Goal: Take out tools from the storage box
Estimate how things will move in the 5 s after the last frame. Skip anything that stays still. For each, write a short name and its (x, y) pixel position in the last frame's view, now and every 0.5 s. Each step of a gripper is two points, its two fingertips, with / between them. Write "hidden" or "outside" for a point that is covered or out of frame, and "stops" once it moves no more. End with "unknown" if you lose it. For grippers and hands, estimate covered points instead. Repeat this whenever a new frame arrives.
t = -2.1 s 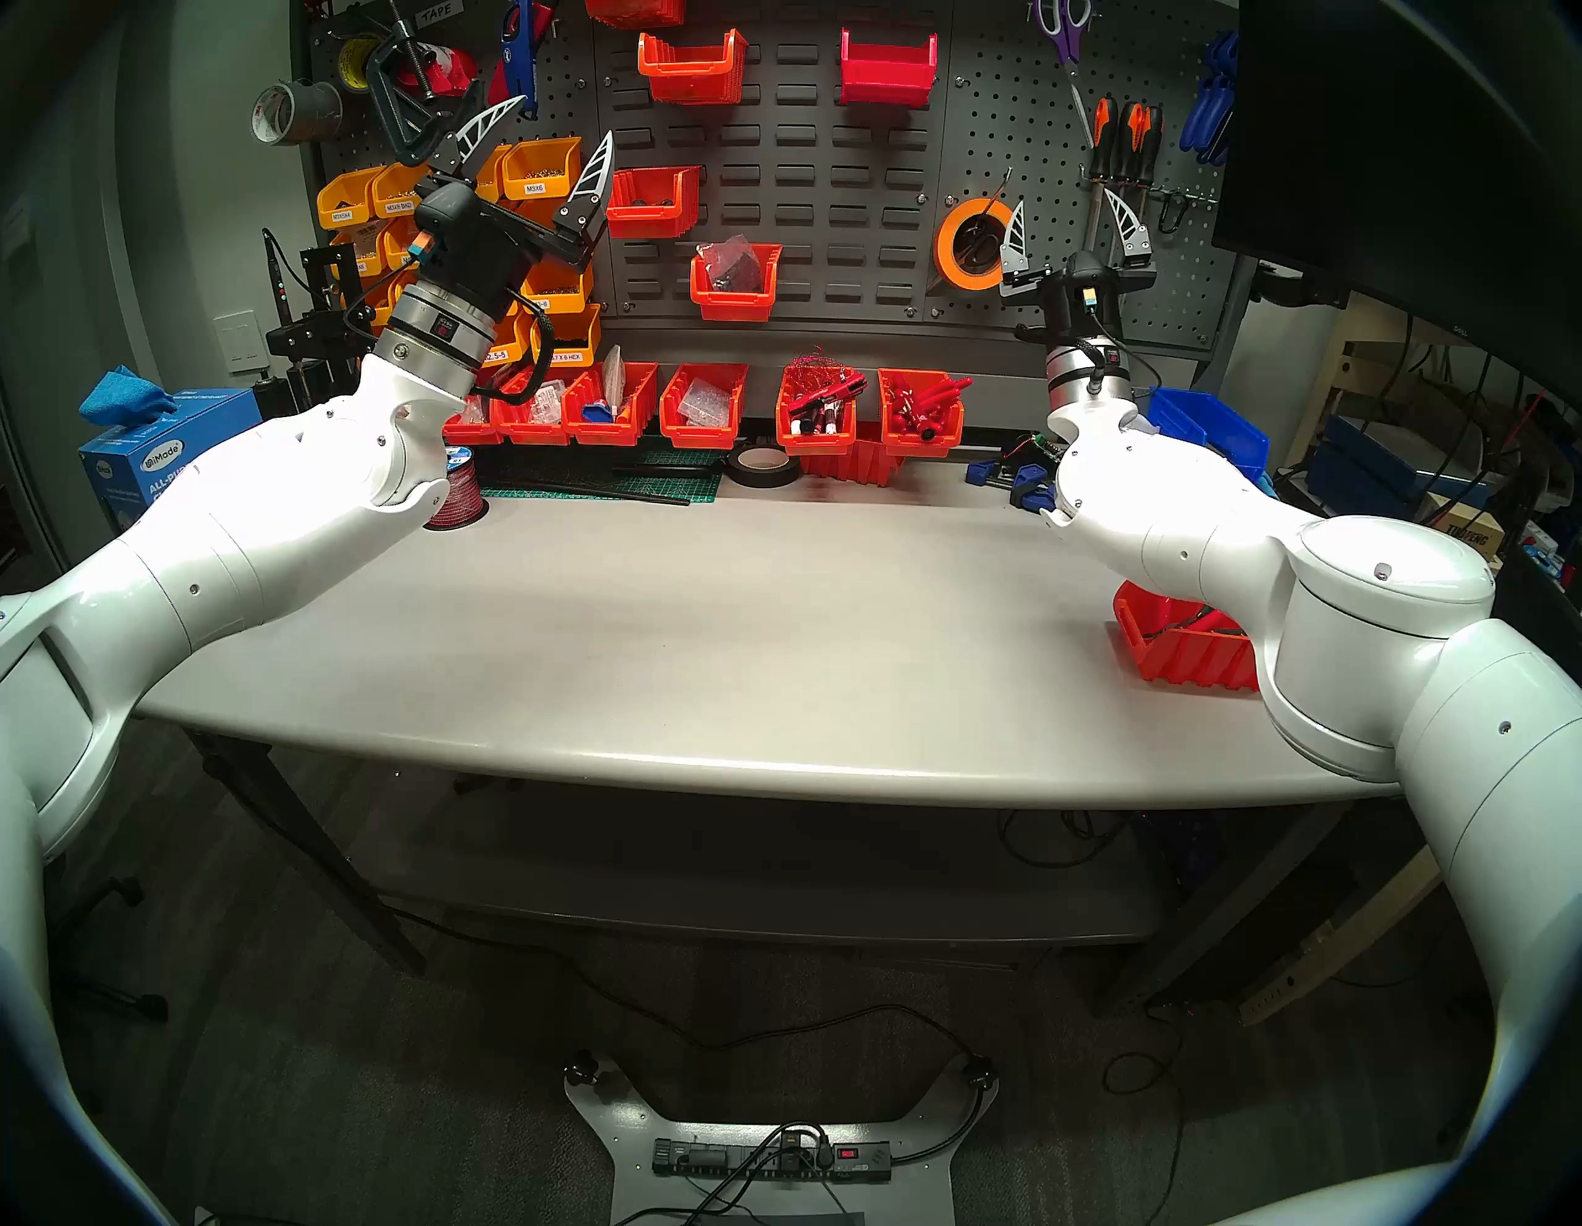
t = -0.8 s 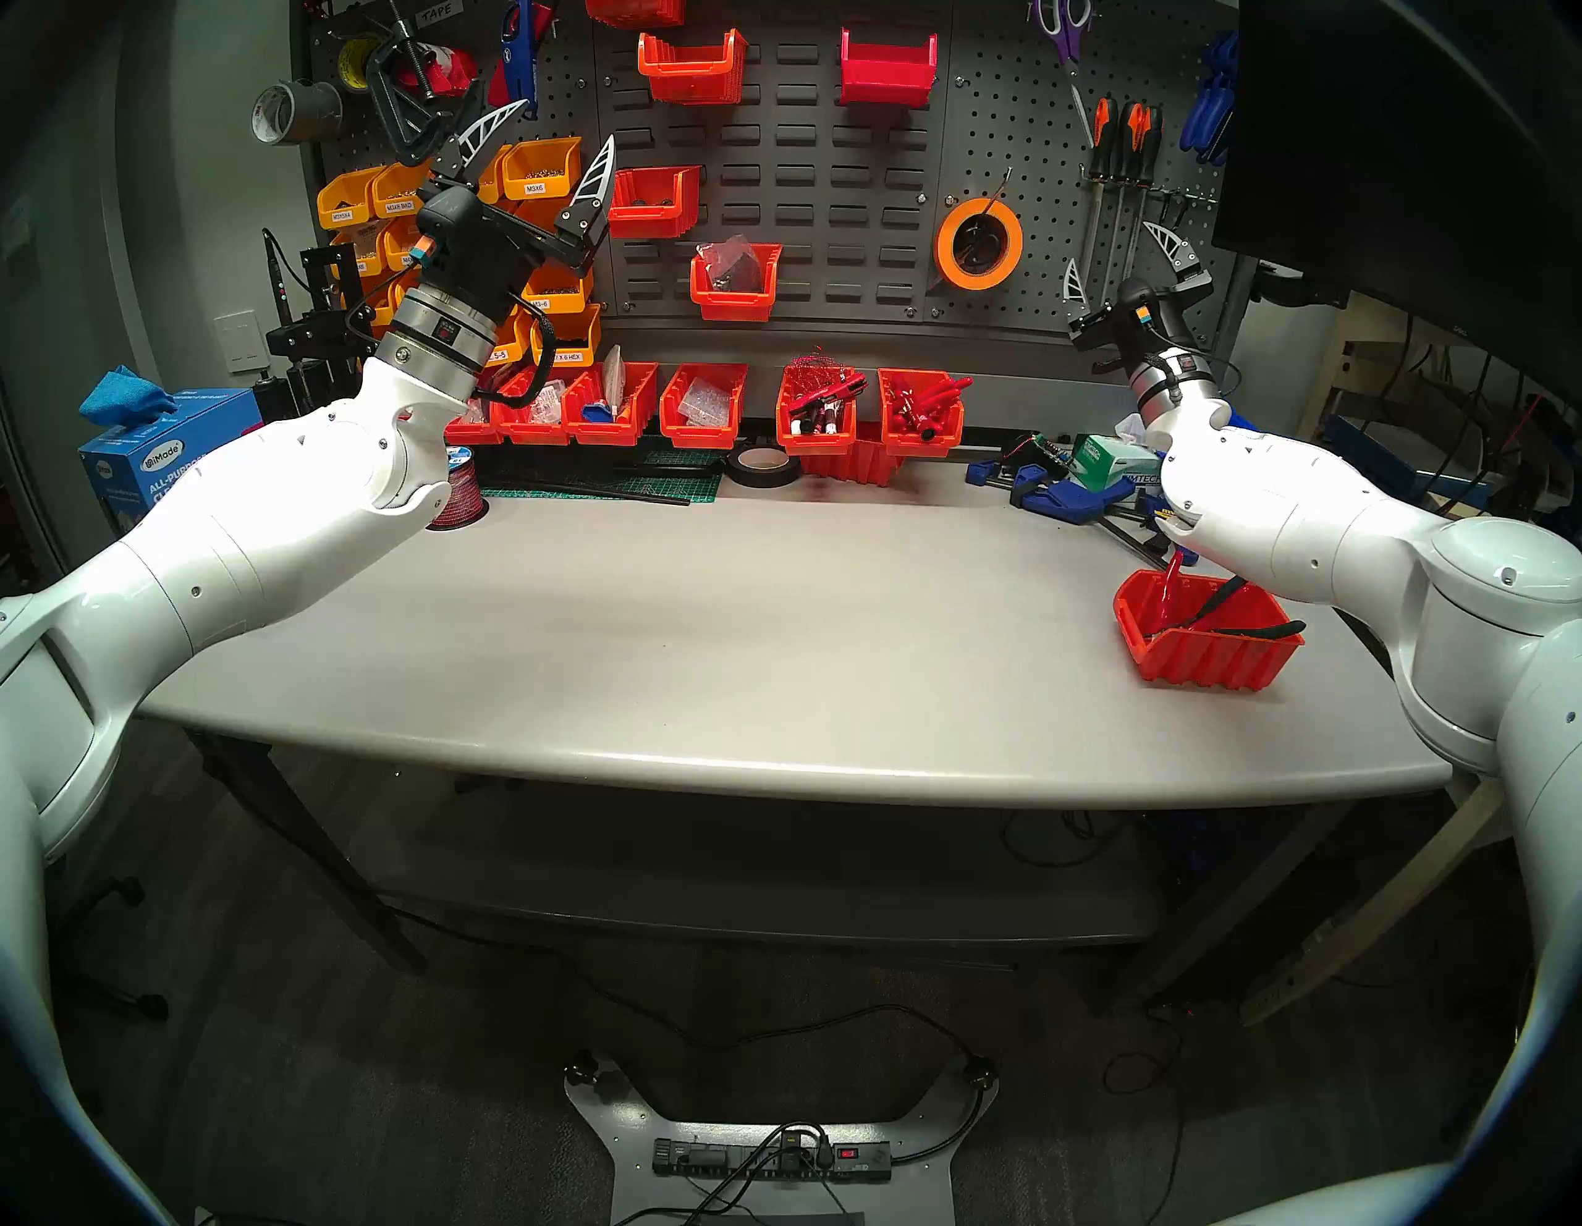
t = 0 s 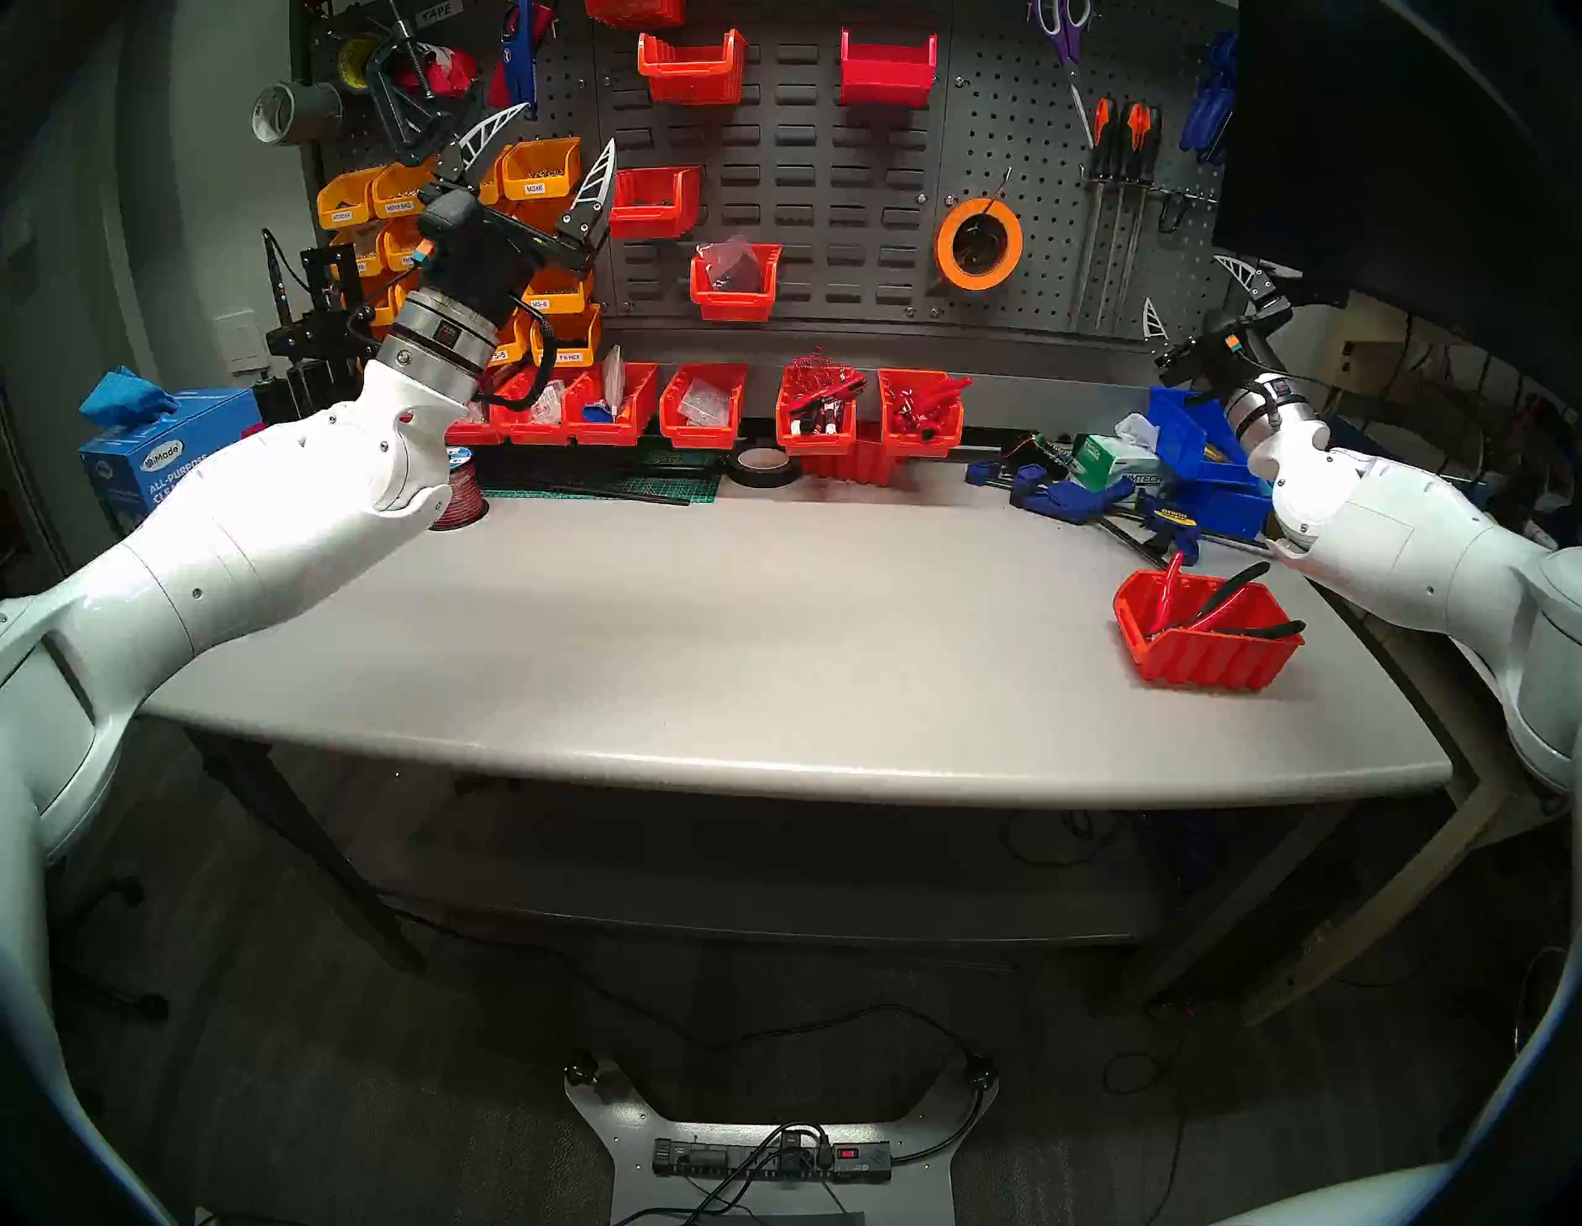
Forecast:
red-handled pliers: (1167, 601) (1167, 601) (1167, 601) (1167, 601) (1167, 601) (1171, 601) (1188, 605) (1205, 612) stops
robot's right gripper: (1241, 282)/(1174, 321) (1236, 279)/(1167, 321) (1270, 330)/(1212, 383) (1284, 373)/(1237, 437) (1193, 419)/(1164, 499) (1166, 522)/(1158, 605) (1213, 551)/(1212, 631) (1259, 561)/(1266, 639) (1307, 536)/(1322, 616) (1325, 562)/(1354, 641) (1291, 591)/(1329, 670)

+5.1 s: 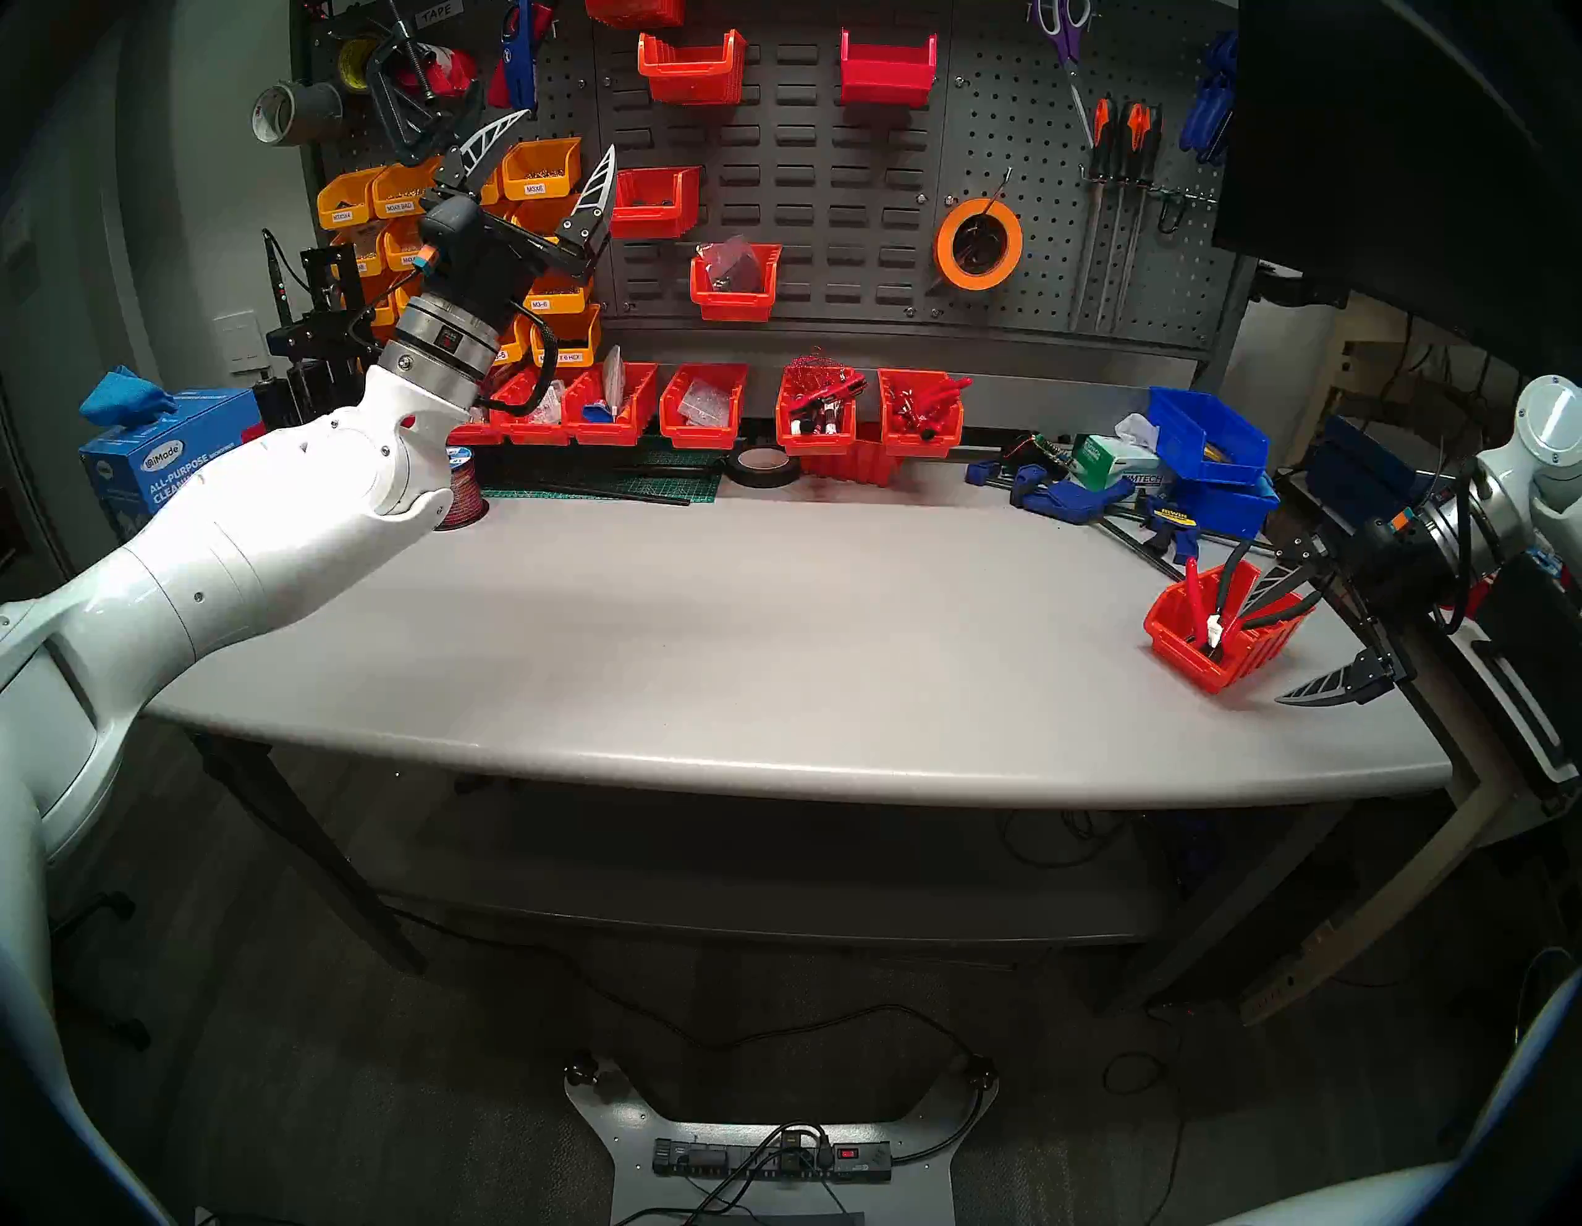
red storage bin: (1221, 625) (1221, 625) (1221, 625) (1221, 625) (1221, 625) (1218, 622) (1212, 616) (1206, 611) (1094, 620) (982, 630) (870, 640)
red-handled pliers: (1206, 613) (1206, 613) (1206, 613) (1206, 613) (1206, 613) (1203, 608) (1197, 601) (1191, 593) (1081, 609) (971, 625) (860, 640)
black-handled pliers: (1248, 601) (1248, 601) (1248, 601) (1248, 601) (1248, 601) (1244, 599) (1238, 596) (1231, 593) (1114, 595) (997, 597) (880, 598)
robot's right gripper: (1286, 601)/(1325, 680) (1287, 647)/(1331, 723) (1310, 637)/(1350, 711) (1325, 594)/(1362, 671) (1272, 592)/(1303, 670) (1257, 606)/(1290, 682) (1258, 636)/(1264, 649) (1238, 631)/(1239, 633) (1156, 582)/(1157, 584) (1032, 630)/(1034, 632) (952, 670)/(954, 671)

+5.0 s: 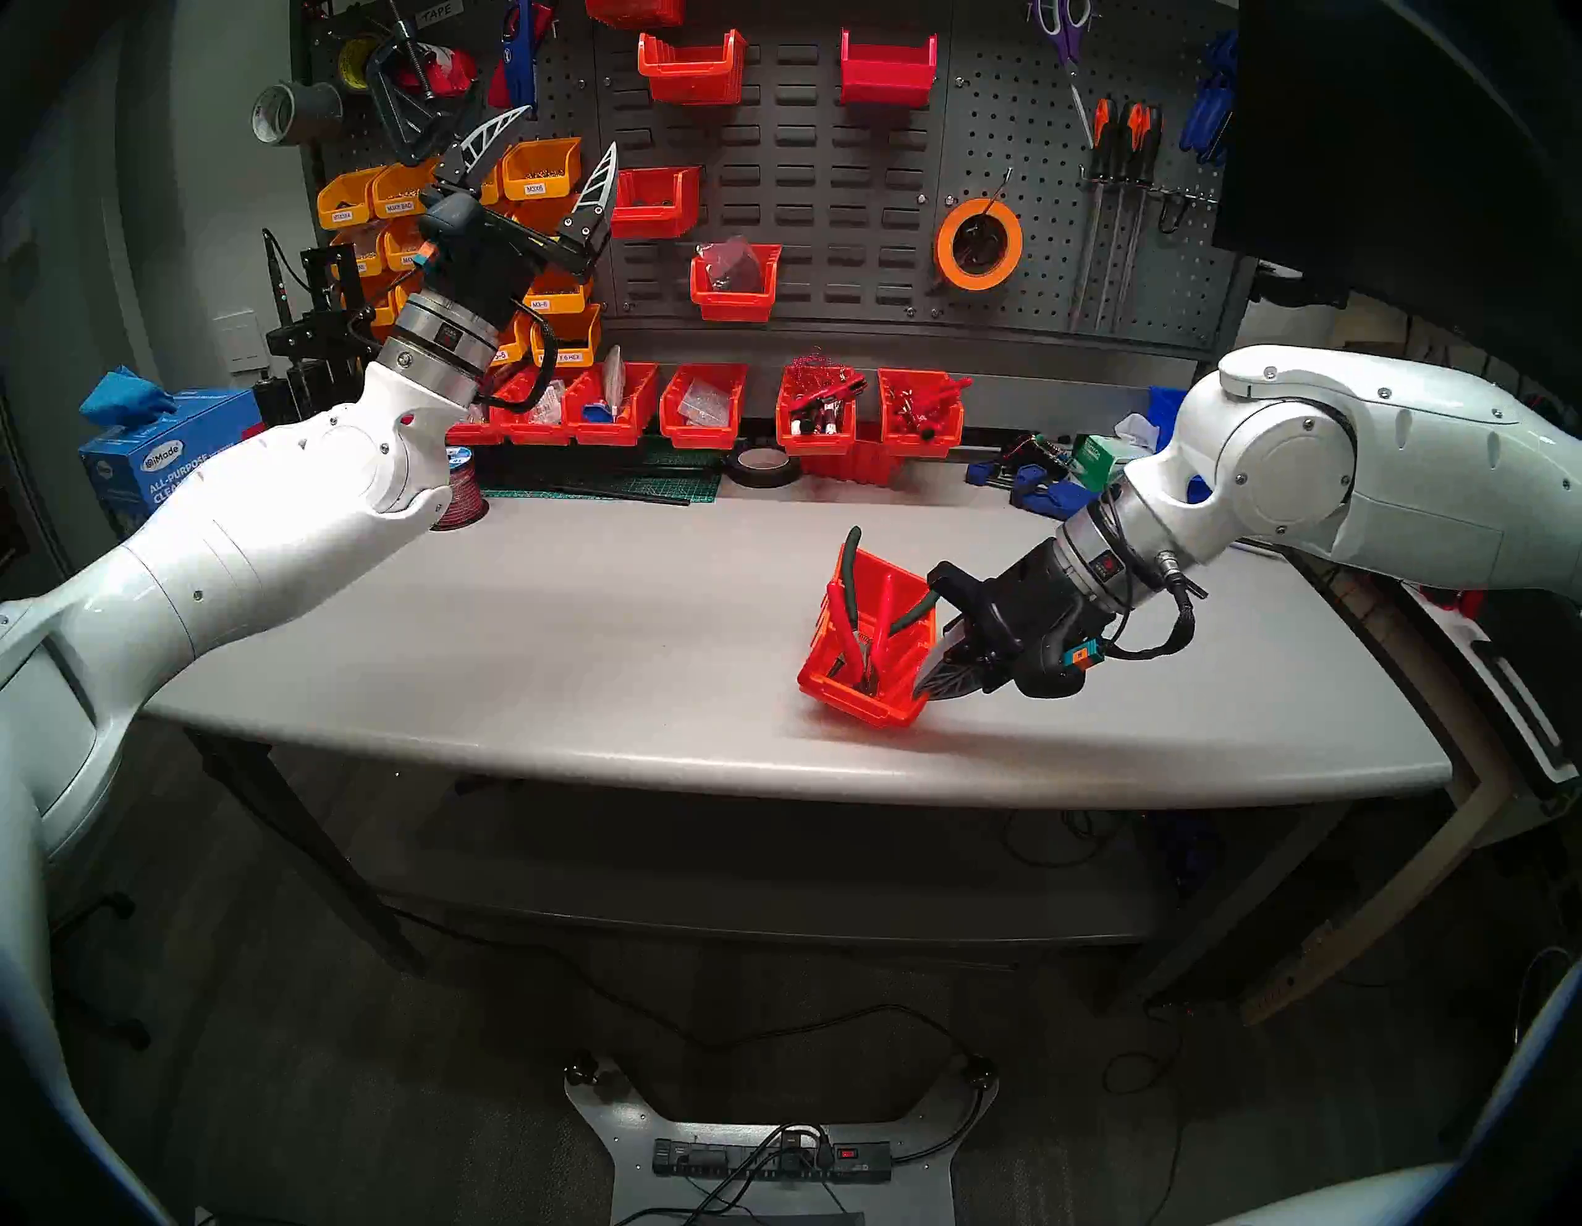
red storage bin: (870, 640) (864, 604) (859, 578) stops
red-handled pliers: (860, 640) (855, 603) (849, 576) stops
black-handled pliers: (880, 598) (874, 565) (865, 542) (855, 554) stops
robot's left gripper: (500, 135)/(585, 175) (500, 135)/(585, 175) (500, 135)/(585, 175) (500, 135)/(585, 175) (500, 135)/(585, 175) (500, 135)/(585, 175) (499, 135)/(586, 175) (508, 118)/(594, 162) (550, 135)/(628, 184) (647, 274)/(701, 342) (626, 293)/(671, 349)
robot's right gripper: (952, 670)/(954, 671) (934, 635)/(936, 637) (929, 593)/(930, 594) (914, 551)/(974, 594) (936, 470)/(975, 539) (990, 422)/(999, 504) (1050, 409)/(1024, 492) (1096, 405)/(1051, 480) (1112, 400)/(1060, 472) (1113, 393)/(1059, 465) (1117, 386)/(1062, 457)

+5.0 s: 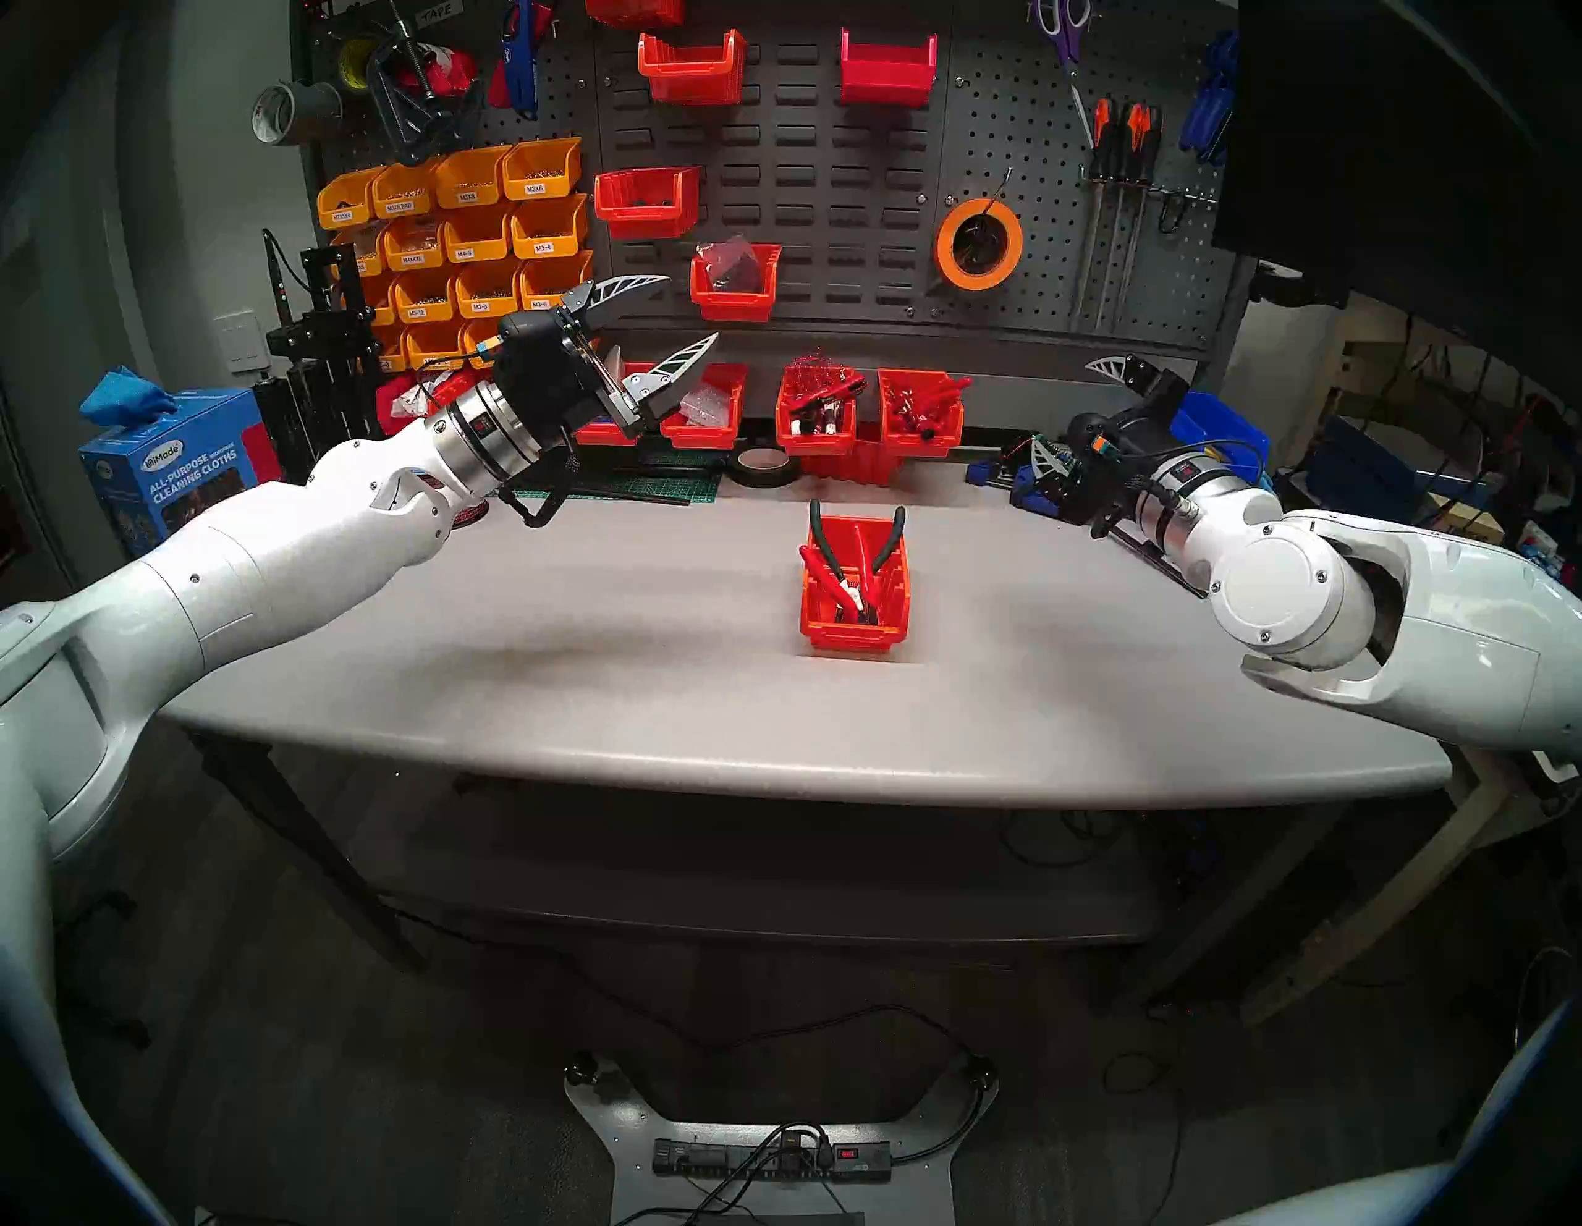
robot's left gripper: (626, 293)/(671, 349) (622, 287)/(658, 336) (665, 355)/(687, 406) (745, 482)/(753, 534) (772, 519)/(783, 568) (803, 547)/(810, 598) (789, 562)/(790, 616) (788, 526)/(792, 580) (768, 541)/(775, 590) (784, 537)/(793, 586) (805, 549)/(809, 580)

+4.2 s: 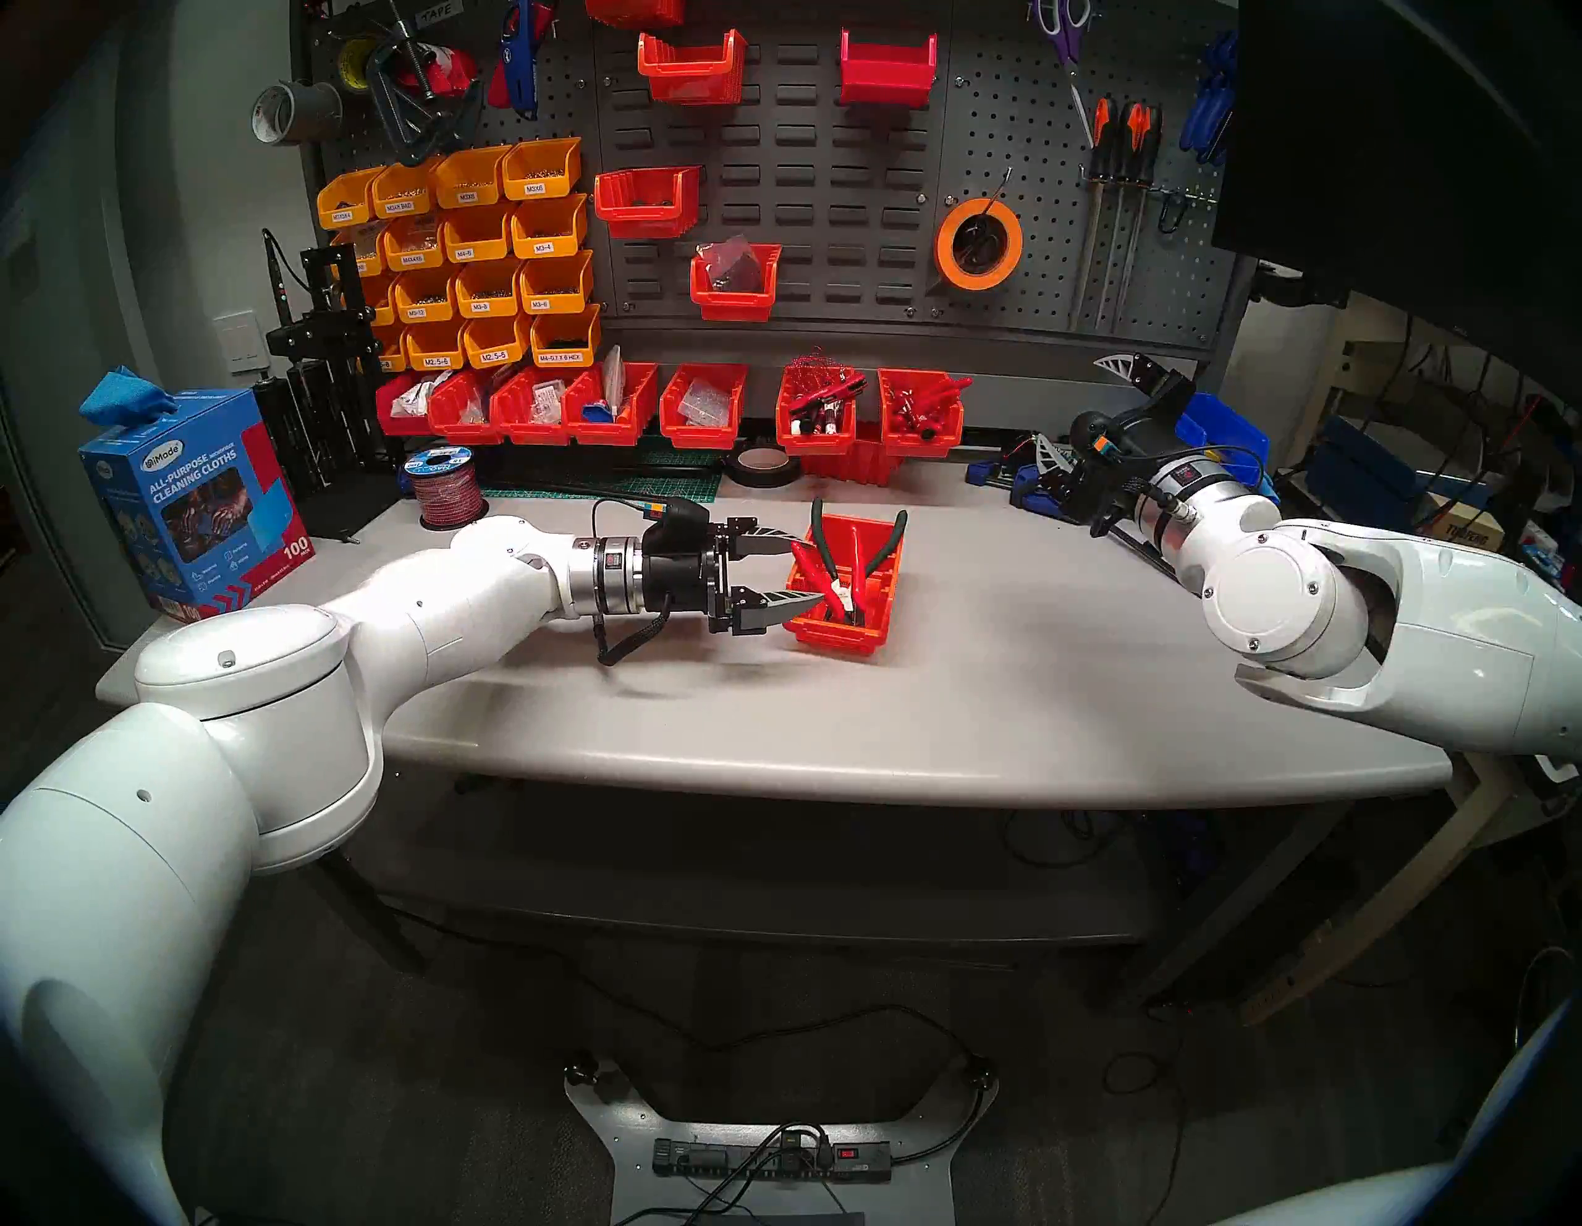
red-handled pliers: (833, 583) (831, 581) (829, 578) (824, 557) (807, 461) (765, 413) (701, 469) (672, 543) (656, 584) (650, 593) (648, 596)
robot's left gripper: (777, 542)/(784, 591) (789, 535)/(798, 585) (808, 563)/(810, 573) (818, 541)/(819, 544) (812, 429)/(812, 432) (731, 395)/(732, 397) (682, 478)/(683, 481) (657, 560)/(657, 563) (629, 584)/(630, 587) (620, 551)/(639, 613) (630, 519)/(653, 586)
robot's right gripper: (1124, 385)/(1066, 454) (1124, 385)/(1066, 455) (1124, 385)/(1066, 455) (1124, 386)/(1066, 455) (1124, 386)/(1066, 455) (1124, 386)/(1066, 455) (1124, 386)/(1066, 455) (1100, 383)/(1046, 455) (1059, 361)/(1012, 437) (1011, 343)/(969, 415) (938, 390)/(903, 458)

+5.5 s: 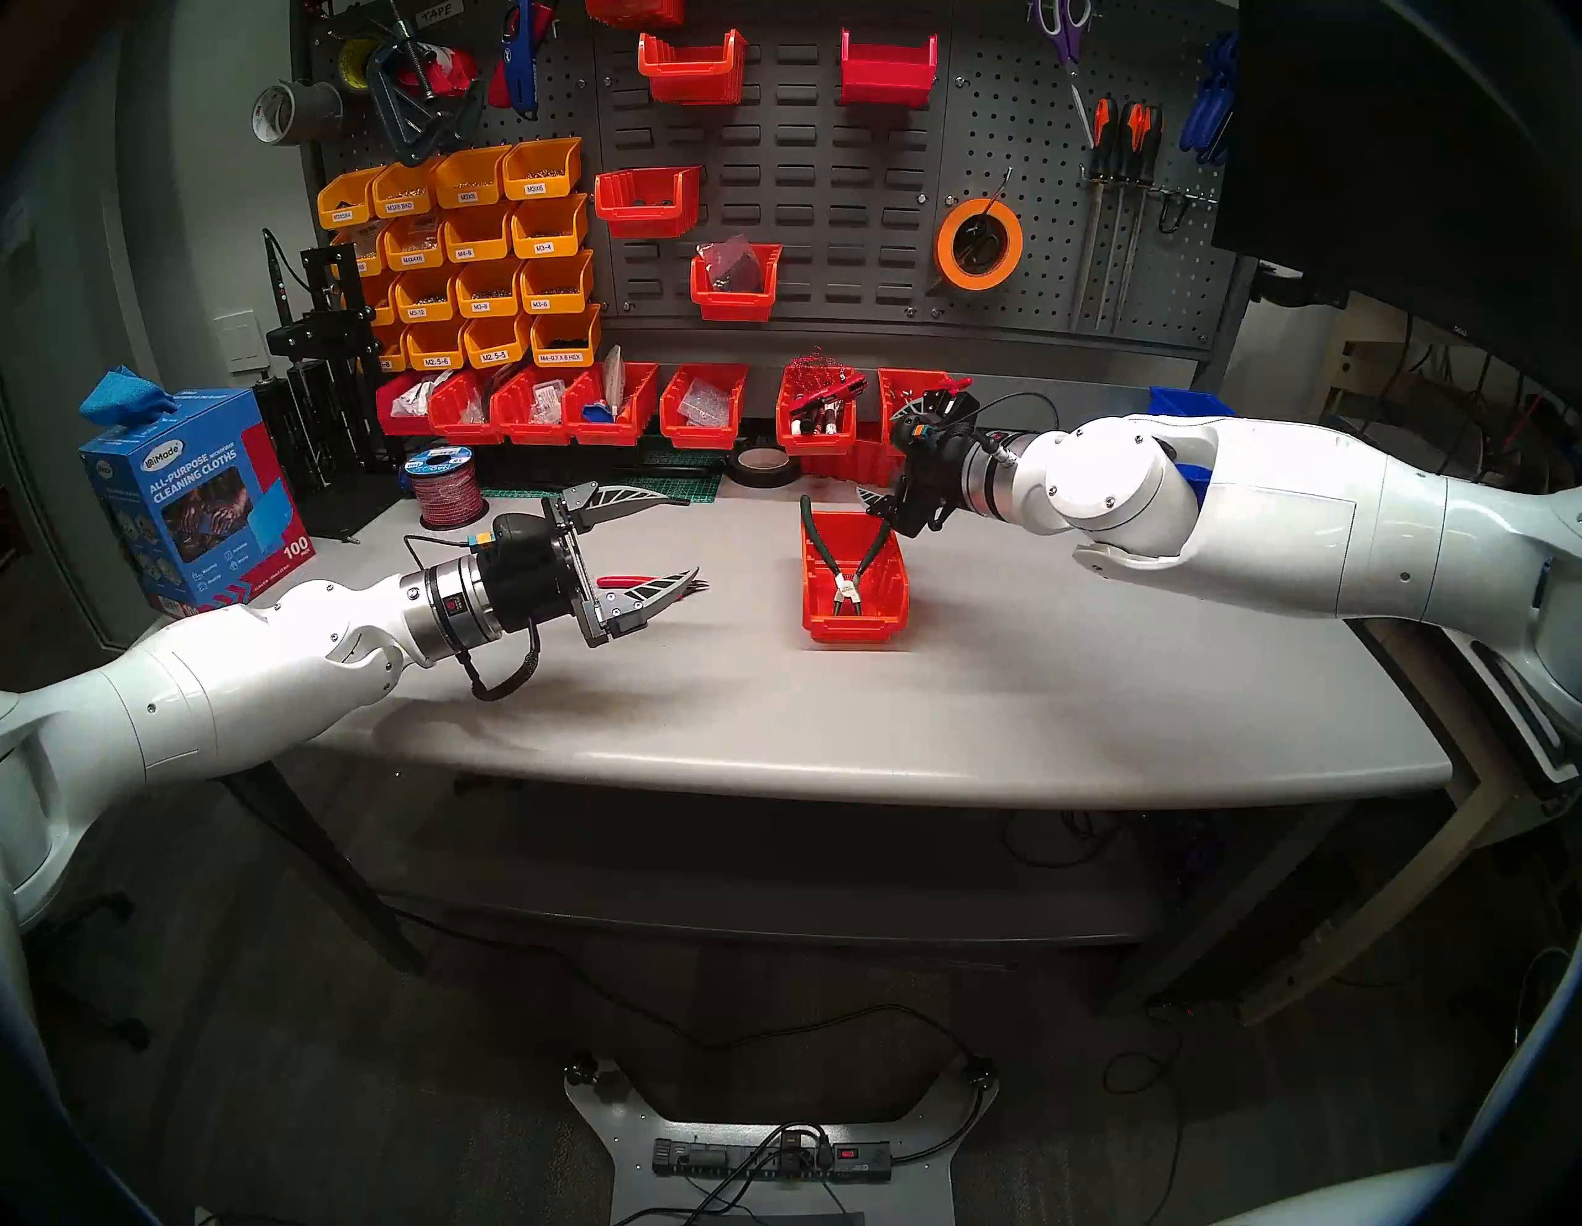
red storage bin: (853, 578) (853, 578) (856, 577) (859, 576) (861, 575) (875, 574) (911, 574) (904, 564) stops
black-handled pliers: (848, 549) (848, 549) (847, 549) (846, 549) (846, 548) (858, 546) (886, 538) (879, 511) (873, 485) (823, 475) (774, 466)
robot's left gripper: (623, 506)/(651, 575) (631, 509)/(660, 578) (634, 508)/(665, 576) (637, 511)/(668, 578) (634, 514)/(664, 581) (630, 509)/(661, 576) (618, 503)/(650, 570) (619, 501)/(652, 568) (605, 487)/(640, 553) (568, 454)/(608, 520) (525, 426)/(570, 492)
robot's right gripper: (919, 426)/(885, 493) (937, 445)/(893, 503) (940, 475)/(891, 524) (937, 485)/(886, 530) (930, 481)/(880, 525) (919, 489)/(873, 531) (896, 504)/(895, 505) (907, 462)/(906, 463) (885, 406)/(883, 407) (845, 378)/(844, 379) (770, 368)/(769, 369)

